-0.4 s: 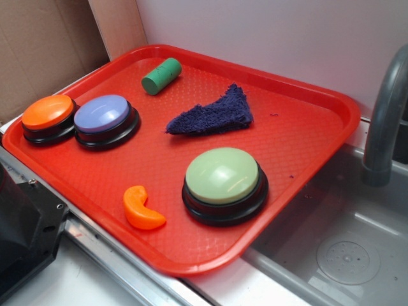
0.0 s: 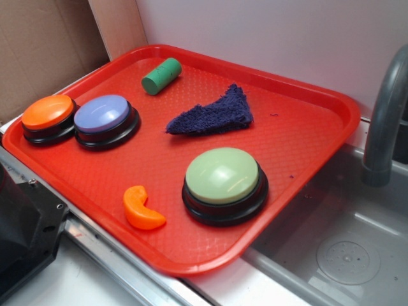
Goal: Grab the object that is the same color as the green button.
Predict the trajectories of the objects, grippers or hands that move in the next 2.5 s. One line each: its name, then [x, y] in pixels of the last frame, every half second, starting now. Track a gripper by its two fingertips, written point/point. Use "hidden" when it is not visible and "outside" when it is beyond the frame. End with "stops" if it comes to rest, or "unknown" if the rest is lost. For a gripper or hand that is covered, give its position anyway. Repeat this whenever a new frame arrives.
green cylinder block: [161, 76] [161, 76] [160, 76] [158, 76] [156, 76] [120, 30]
robot's right gripper: outside [88, 11]/[130, 18] [146, 39]/[184, 41] [141, 70]/[177, 74] [146, 86]/[173, 92] [107, 32]/[131, 39]

